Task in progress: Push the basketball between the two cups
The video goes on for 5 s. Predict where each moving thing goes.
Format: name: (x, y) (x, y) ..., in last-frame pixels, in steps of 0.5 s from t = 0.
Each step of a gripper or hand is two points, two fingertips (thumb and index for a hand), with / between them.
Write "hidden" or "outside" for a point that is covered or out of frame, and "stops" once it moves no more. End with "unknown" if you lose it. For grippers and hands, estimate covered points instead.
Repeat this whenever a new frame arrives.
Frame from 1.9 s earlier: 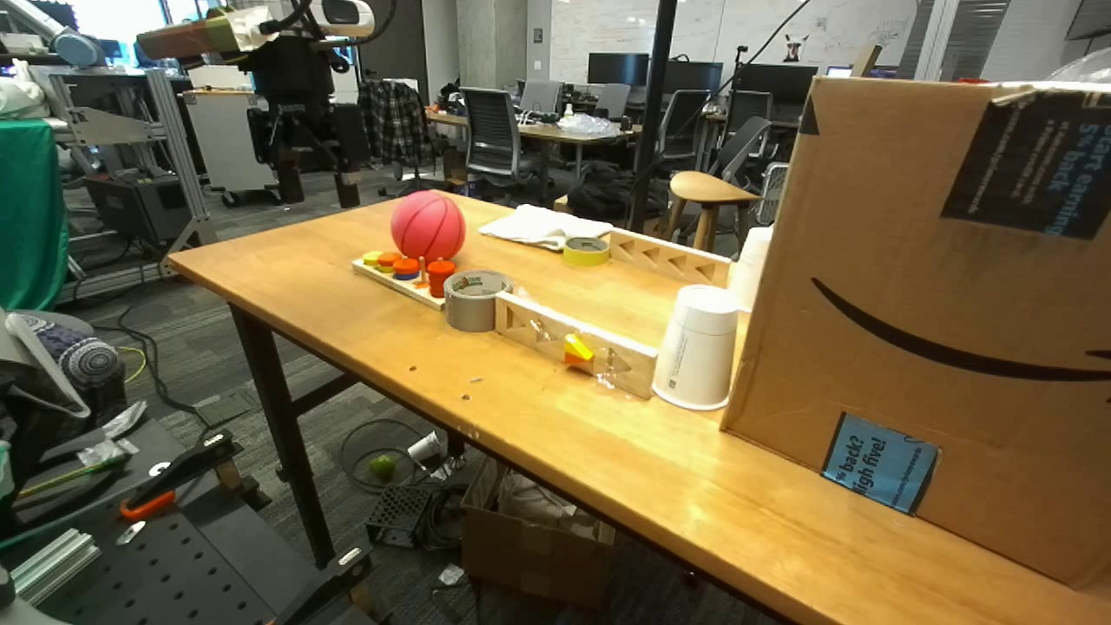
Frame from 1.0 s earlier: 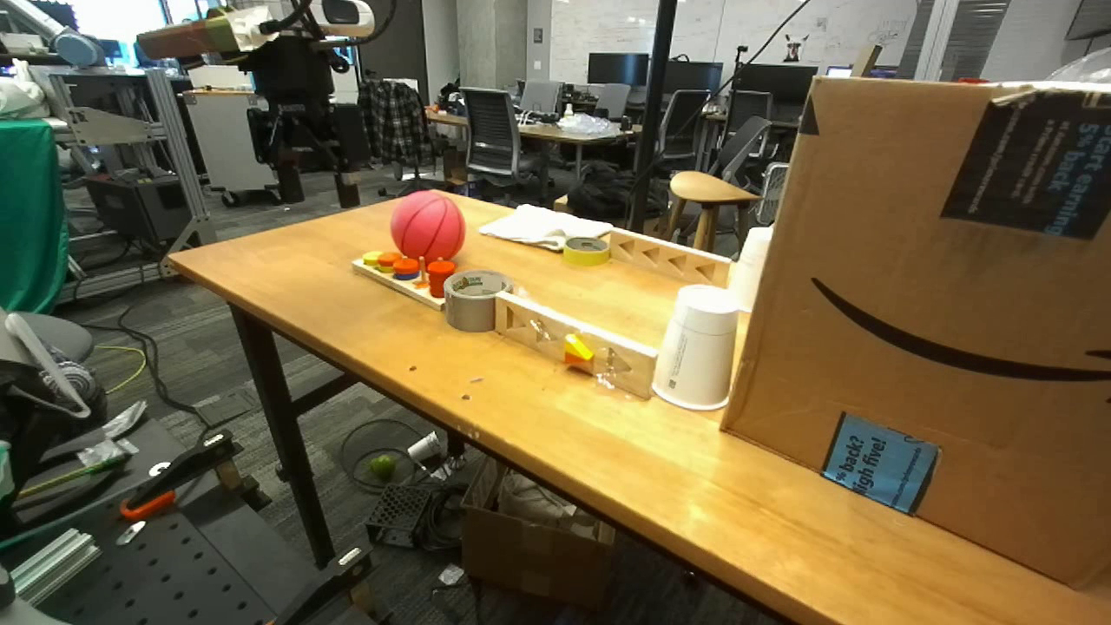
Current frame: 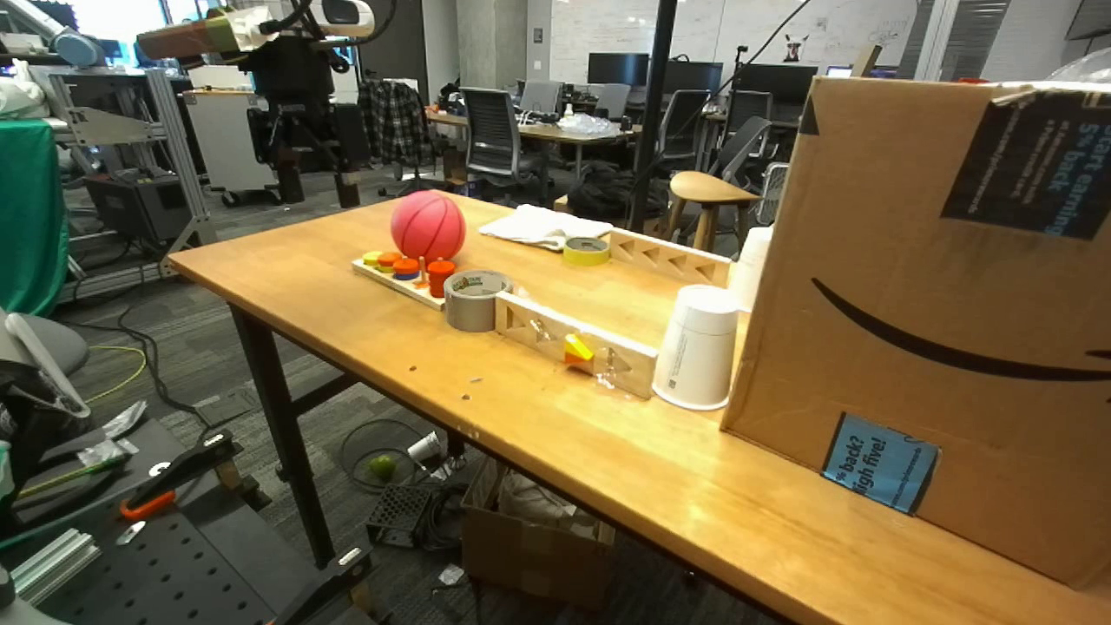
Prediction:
human hand: outside outside outside outside outside outside (9, 231)/(61, 238) (14, 244)/(70, 250) (13, 256)/(60, 263) (6, 261)/(30, 271) (2, 265)/(11, 276)
gripper: (351, 206)/(299, 203) (351, 206)/(299, 203) (351, 206)/(299, 203) (351, 206)/(299, 203) (351, 206)/(299, 203) (305, 207)/(249, 208) (268, 168)/(209, 177) (307, 167)/(253, 174) (342, 176)/(293, 180) (383, 190)/(337, 193) (390, 230)/(346, 231)

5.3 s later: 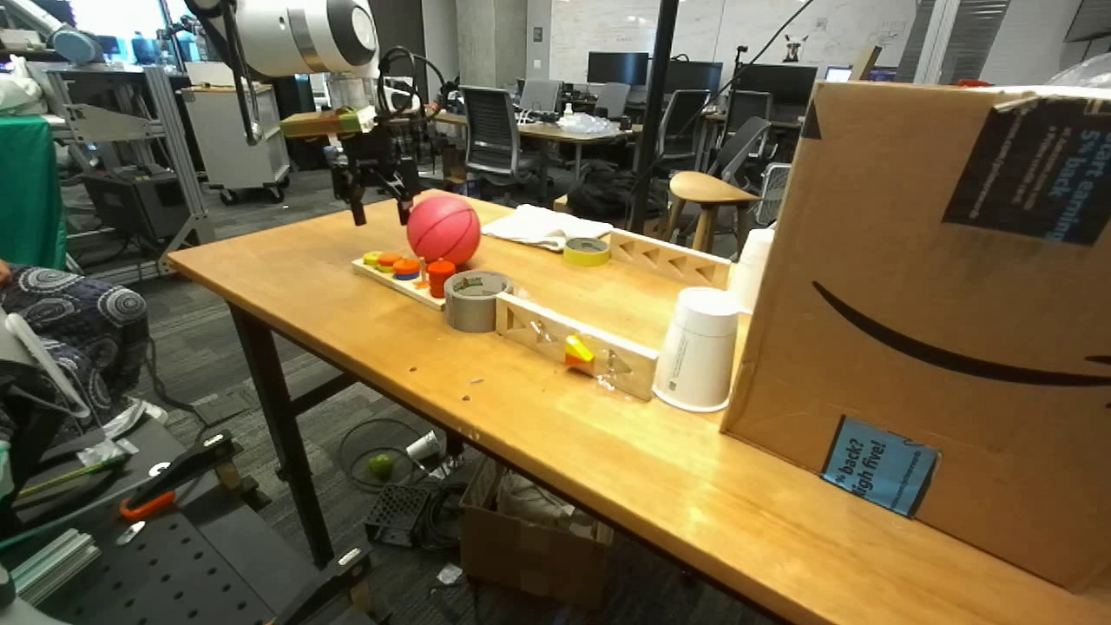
pink basketball: (444, 231) (492, 239) (503, 246) (483, 245) (455, 240) (437, 234) (435, 233) (437, 233) (480, 240) (526, 253) (554, 266)
gripper: (407, 223)/(364, 225) (483, 199)/(442, 211) (469, 178)/(428, 197) (383, 189)/(340, 207) (370, 198)/(326, 212) (375, 208)/(331, 219) (379, 214)/(335, 223) (395, 215)/(351, 222) (465, 217)/(422, 227) (508, 120)/(464, 146) (398, 164)/(354, 186)

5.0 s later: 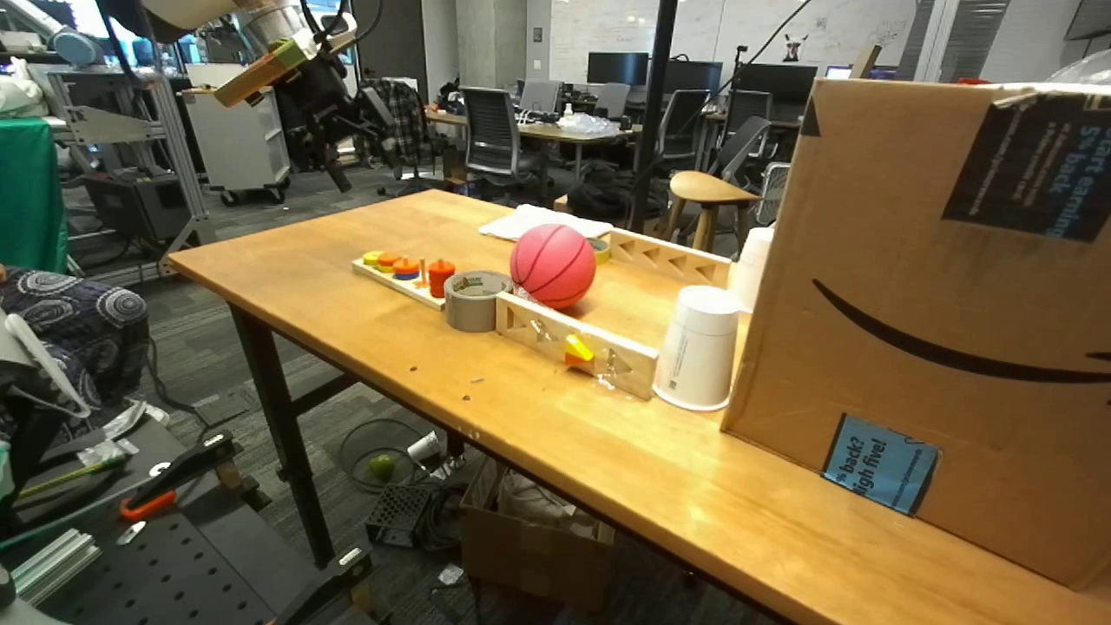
gripper: (398, 164)/(354, 186) (379, 193)/(334, 215) (414, 204)/(369, 225) (460, 236)/(414, 253) (482, 244)/(435, 256) (481, 253)/(432, 257) (499, 249)/(448, 251) (504, 264)/(451, 262) (531, 241)/(476, 244) (570, 170)/(513, 182) (537, 200)/(481, 209)

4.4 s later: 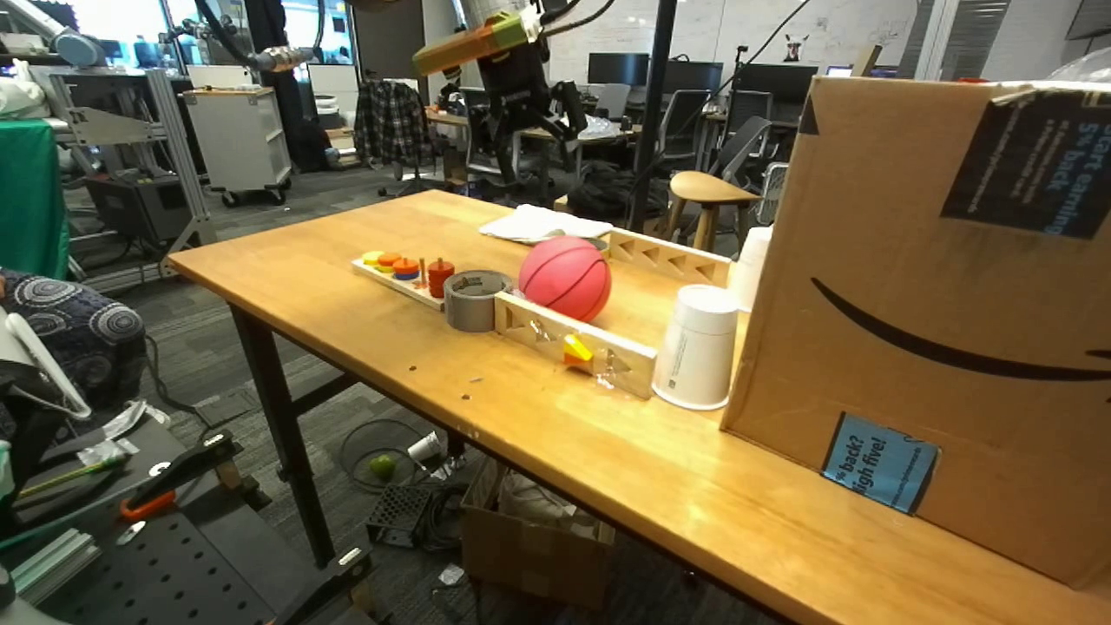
pink basketball: (564, 281) (565, 281) (565, 281) (567, 282) (587, 286) (606, 290) (620, 287) (593, 294) (576, 300) (567, 304) (565, 304)
wooden rail with taped yellow toy: (575, 344) (575, 344) (576, 345) (577, 346) (583, 348) (590, 351) (590, 351) (585, 354) (570, 366) (561, 373) (561, 373)
gripper: (570, 172)/(513, 184) (545, 191)/(490, 201) (515, 244)/(459, 251) (512, 275)/(456, 280) (539, 269)/(482, 274) (577, 259)/(520, 261) (611, 217)/(553, 228) (564, 157)/(507, 178) (446, 223)/(392, 234) (421, 248)/(366, 259) (437, 264)/(381, 275)

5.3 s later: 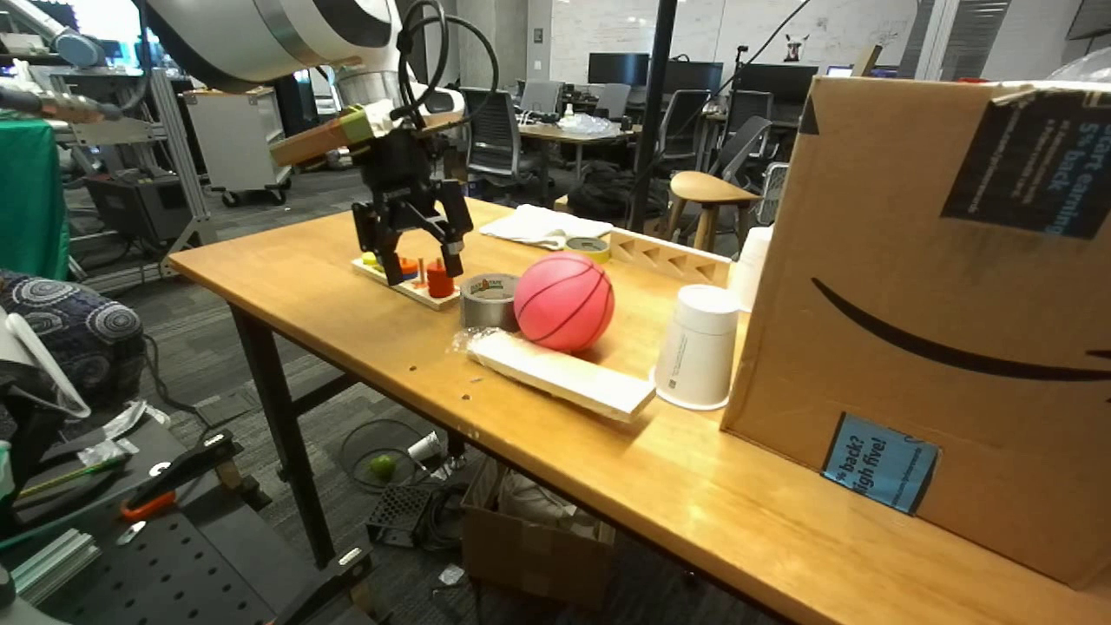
gripper: (455, 276)/(400, 284) (496, 290)/(441, 295) (536, 257)/(482, 264) (558, 132)/(504, 152) (526, 195)/(471, 212) (503, 244)/(446, 262) (493, 291)/(435, 304) (491, 305)/(433, 311) (526, 276)/(469, 282) (556, 218)/(500, 231) (525, 234)/(467, 247)

